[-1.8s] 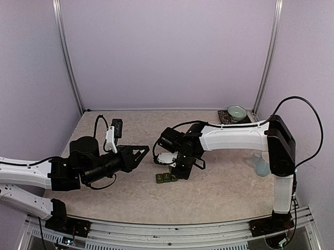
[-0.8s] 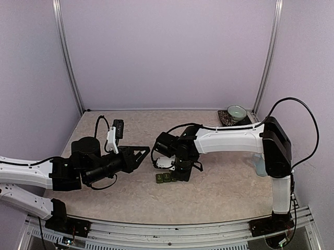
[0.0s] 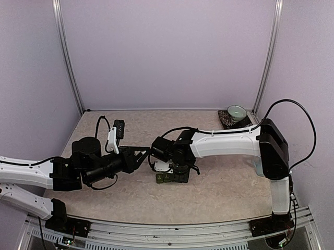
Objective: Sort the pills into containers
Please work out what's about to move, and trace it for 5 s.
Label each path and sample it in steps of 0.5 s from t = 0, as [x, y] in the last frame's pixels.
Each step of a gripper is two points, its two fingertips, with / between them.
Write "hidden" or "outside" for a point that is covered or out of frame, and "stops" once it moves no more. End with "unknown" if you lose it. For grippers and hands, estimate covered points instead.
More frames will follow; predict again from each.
robot's right gripper: [180, 178]/[181, 172] [180, 178]/[180, 172] [182, 179]/[182, 173] [181, 177]/[181, 171] [180, 176]/[180, 170] [181, 177]/[181, 171] [182, 177]/[183, 171] [181, 177]/[183, 171] [181, 177]/[183, 171] [182, 176]/[184, 171] [185, 168]/[189, 163]

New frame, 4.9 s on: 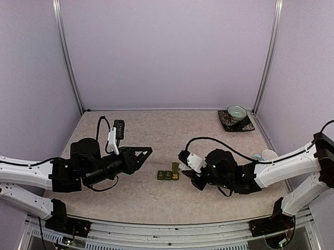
white pill bottle: [185, 169] [193, 157] [195, 153] [192, 154] [190, 154] [188, 152] [187, 149] [188, 148] [190, 149] [193, 151] [197, 148]
white bottle cap: [141, 153] [158, 150] [174, 148] [177, 147] [177, 146] [178, 144] [178, 142] [178, 142] [185, 142] [188, 144] [194, 141]
robot's left gripper: [147, 150]/[151, 150] [159, 148]/[163, 149] [183, 146]/[187, 147] [184, 144]/[188, 146] [184, 144]/[188, 145] [183, 143]/[187, 144] [182, 140]/[187, 141] [183, 139]/[188, 140] [186, 141]/[190, 143] [189, 143]/[193, 147] [192, 149]/[195, 157]
robot's right gripper: [183, 171]/[187, 166] [191, 158]/[195, 152] [191, 156]/[194, 150] [188, 158]/[191, 152] [184, 158]/[187, 151] [183, 155]/[186, 149] [182, 151]/[186, 146] [182, 150]/[186, 145] [185, 153]/[188, 147] [189, 155]/[190, 149] [193, 155]/[193, 149]

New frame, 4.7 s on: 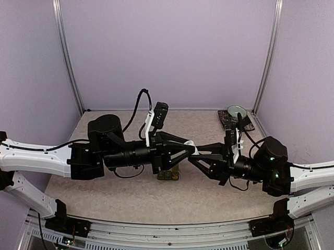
white pill bottle: [194, 152] [200, 144] [194, 147] [191, 149] [192, 148] [194, 145] [198, 142] [199, 141] [196, 143] [191, 149] [192, 148]
white bottle cap: [189, 145] [198, 137] [191, 140] [187, 143] [188, 142] [191, 139] [195, 135] [197, 134] [192, 136] [186, 143] [188, 142]
robot's left gripper: [191, 145]/[195, 150] [191, 157]/[196, 173] [170, 135]/[185, 147] [177, 130]/[196, 140] [176, 131]/[196, 140] [176, 131]/[195, 140] [174, 131]/[192, 140] [167, 133]/[185, 141] [182, 130]/[198, 144] [189, 128]/[207, 140] [182, 128]/[200, 139]
robot's right gripper: [190, 156]/[191, 150] [197, 150]/[197, 143] [190, 152]/[192, 146] [186, 154]/[188, 148] [187, 153]/[189, 147] [190, 150]/[192, 144] [194, 147]/[196, 141] [196, 146]/[198, 139] [188, 150]/[191, 144] [184, 153]/[185, 147] [187, 153]/[189, 147]

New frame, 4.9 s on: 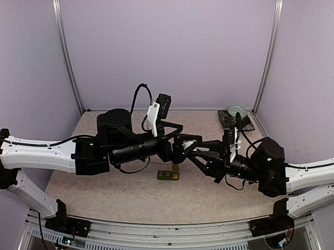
white pill bottle: [192, 148] [195, 146] [199, 143] [197, 144] [191, 148] [193, 148] [193, 148] [191, 148] [189, 148] [189, 148] [191, 155]
white bottle cap: [188, 142] [192, 139] [197, 137] [194, 138] [186, 142] [189, 141] [190, 141] [187, 142] [184, 142] [184, 142] [187, 149]
robot's left gripper: [182, 127]/[201, 138] [180, 129]/[198, 140] [175, 128]/[193, 138] [172, 124]/[189, 134] [178, 128]/[196, 138] [177, 127]/[193, 135] [174, 124]/[190, 132] [183, 133]/[194, 138] [186, 136]/[193, 140] [187, 137]/[191, 139] [192, 143]/[194, 148]
robot's right gripper: [187, 153]/[188, 146] [192, 150]/[194, 144] [197, 146]/[199, 140] [189, 152]/[191, 146] [183, 156]/[184, 150] [189, 154]/[191, 148] [190, 152]/[192, 145] [186, 151]/[189, 145] [184, 152]/[187, 147] [184, 152]/[187, 147] [189, 159]/[190, 153]

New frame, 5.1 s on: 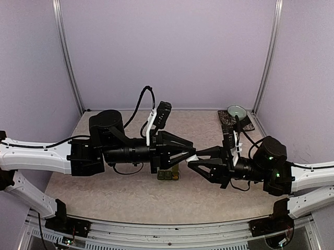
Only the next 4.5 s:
white pill bottle: [192, 158] [184, 149] [162, 146] [145, 146] hidden hidden hidden hidden hidden hidden
white bottle cap: [187, 151] [180, 142] [159, 139] [143, 140] hidden hidden hidden hidden hidden hidden
robot's left gripper: [192, 146]/[195, 151] [184, 136]/[187, 140] [162, 133]/[167, 135] [141, 140]/[146, 141] [138, 147]/[143, 148] [133, 147]/[137, 147] [129, 145]/[141, 146] [136, 139]/[152, 141] [150, 165]/[162, 169] [153, 172]/[165, 176]
robot's right gripper: [189, 162]/[190, 156] [185, 162]/[188, 147] [183, 162]/[193, 141] [183, 163]/[195, 143] [186, 165]/[197, 145] [184, 167]/[196, 148] [182, 169]/[194, 150] [184, 156]/[198, 147] [178, 162]/[189, 158] [173, 164]/[184, 162]

